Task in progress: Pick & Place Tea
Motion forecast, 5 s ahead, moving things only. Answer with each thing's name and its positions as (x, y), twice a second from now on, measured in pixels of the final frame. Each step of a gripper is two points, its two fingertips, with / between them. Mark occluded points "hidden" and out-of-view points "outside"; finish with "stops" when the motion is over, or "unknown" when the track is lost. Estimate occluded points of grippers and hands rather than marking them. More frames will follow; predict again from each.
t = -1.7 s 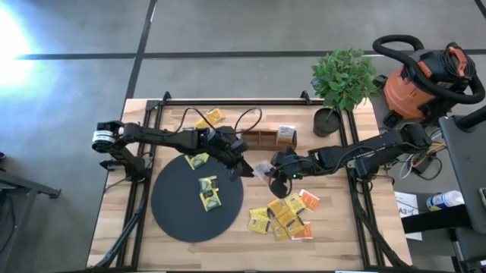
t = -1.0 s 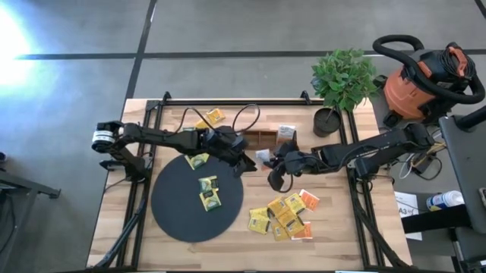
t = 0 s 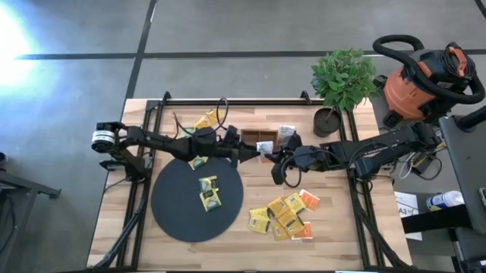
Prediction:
white and orange tea packet: (265, 150) (264, 151) (263, 157) (262, 164) (264, 162) (263, 161) hidden hidden hidden hidden (285, 136)
robot's left gripper: (260, 149)/(261, 152) (261, 149)/(261, 150) (260, 153)/(260, 153) (259, 166)/(259, 166) (261, 162)/(261, 162) (261, 162)/(261, 162) (259, 151)/(261, 158) (249, 147)/(253, 155) (236, 142)/(240, 148) (233, 139)/(238, 145) (233, 139)/(238, 145)
robot's right gripper: (265, 155)/(266, 155) (264, 155)/(264, 154) (268, 161)/(271, 156) (272, 164)/(274, 156) (266, 166)/(267, 158) (264, 162)/(264, 161) (271, 156)/(271, 156) (283, 133)/(283, 133) stops

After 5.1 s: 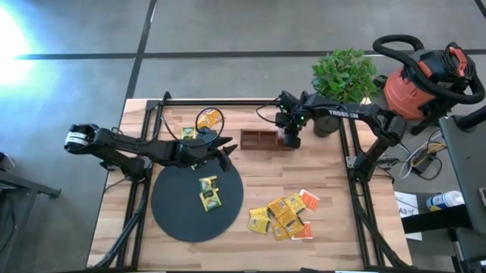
robot's left gripper: (233, 139)/(238, 145) (233, 139)/(238, 145) (234, 145)/(238, 151) (233, 159)/(236, 165) (239, 175)/(240, 180) (260, 194)/(261, 200) (265, 201)/(267, 208) (265, 202)/(267, 209) (272, 203)/(273, 209) (275, 201)/(277, 208) (274, 199)/(274, 202)
robot's right gripper: (284, 135)/(284, 134) (284, 130)/(285, 127) (280, 136)/(280, 132) (287, 187)/(288, 183) (290, 214)/(293, 212) (287, 210)/(292, 210) (282, 211)/(289, 210) (280, 208)/(287, 207) (281, 206)/(285, 206) (282, 206)/(283, 206) (280, 206)/(281, 206)

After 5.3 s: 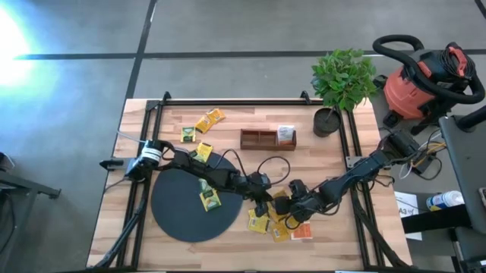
orange, black and red tea packet: (278, 211) (264, 191) (263, 190) (262, 188) (264, 186) (267, 184) (269, 184) (268, 181) (265, 175) (264, 173) (263, 168)
golden yellow tea packet: (279, 200) (264, 193) stops
robot's left gripper: (273, 200)/(273, 200) (258, 179)/(258, 179) (251, 176)/(251, 176) (254, 184)/(254, 184) (257, 187)/(257, 187) (259, 184)/(259, 184) (261, 183)/(261, 183) (260, 178)/(259, 179) (240, 154)/(241, 157) (241, 167)/(242, 171) (246, 163)/(247, 169)
robot's right gripper: (279, 205)/(280, 205) (289, 187)/(290, 187) (280, 172)/(281, 172) (276, 169)/(276, 168) (269, 177)/(268, 177) (269, 179)/(268, 179) (270, 182)/(269, 182) (269, 181)/(269, 181) (264, 169)/(264, 169) stops

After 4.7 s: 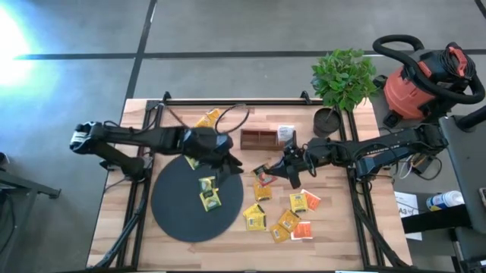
orange, black and red tea packet: (264, 174) (263, 164) (261, 151) (262, 149) (262, 147) (261, 144) (253, 140) (248, 134) (251, 146) (259, 149) (263, 139)
robot's left gripper: (242, 164)/(244, 171) (249, 160)/(250, 166) (252, 148)/(254, 153) (250, 141)/(252, 147) (258, 144)/(259, 149) (258, 146)/(259, 146) (249, 144)/(249, 144) (244, 131)/(244, 131) (247, 155)/(247, 155) (257, 152)/(257, 152) (262, 144)/(262, 144)
robot's right gripper: (265, 172)/(265, 172) (264, 161)/(264, 161) (263, 149)/(263, 149) (264, 145)/(264, 145) (264, 143)/(264, 143) (264, 145)/(265, 144) (267, 153)/(269, 149) (267, 153)/(270, 149) (268, 149)/(271, 145) (268, 147)/(269, 140) (265, 146)/(265, 140)

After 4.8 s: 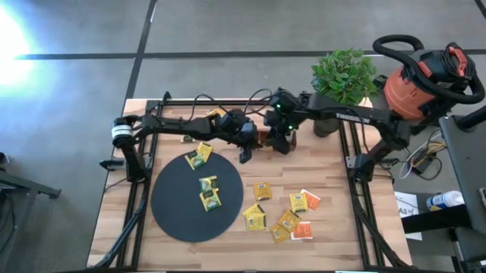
robot's left gripper: (262, 146)/(262, 146) (262, 144)/(262, 144) (260, 141)/(260, 142) (249, 132)/(251, 138) (229, 139)/(232, 144) (221, 142)/(223, 146) (221, 147)/(223, 151) (221, 147)/(223, 152) (220, 149)/(222, 153) (220, 154)/(222, 158) (220, 161)/(222, 166)
robot's right gripper: (266, 146)/(266, 140) (266, 143)/(266, 140) (266, 141)/(266, 141) (268, 135)/(268, 135) (269, 135)/(269, 135) (269, 135)/(269, 135) (268, 133)/(268, 133) (268, 125)/(269, 119) (262, 120)/(264, 114) (262, 138)/(263, 134) (264, 140)/(264, 140)

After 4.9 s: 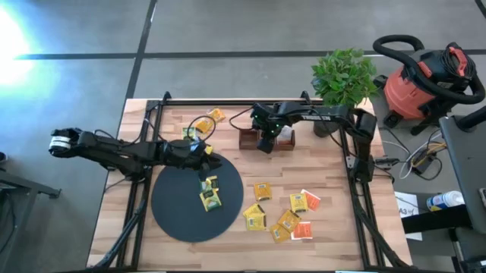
robot's left gripper: (220, 161)/(222, 165) (219, 162)/(221, 166) (218, 161)/(221, 166) (218, 160)/(221, 164) (219, 160)/(221, 164) (219, 163)/(221, 167) (235, 173)/(236, 179) (253, 179)/(253, 185) (252, 186)/(251, 191) (255, 189)/(254, 194) (255, 190)/(255, 196)
robot's right gripper: (264, 139)/(264, 139) (265, 142)/(265, 142) (262, 128)/(262, 128) (263, 124)/(263, 124) (277, 166)/(277, 166) (268, 199)/(268, 193) (271, 196)/(274, 189) (271, 200)/(275, 195) (271, 198)/(276, 195) (266, 197)/(271, 194) (261, 194)/(265, 192)

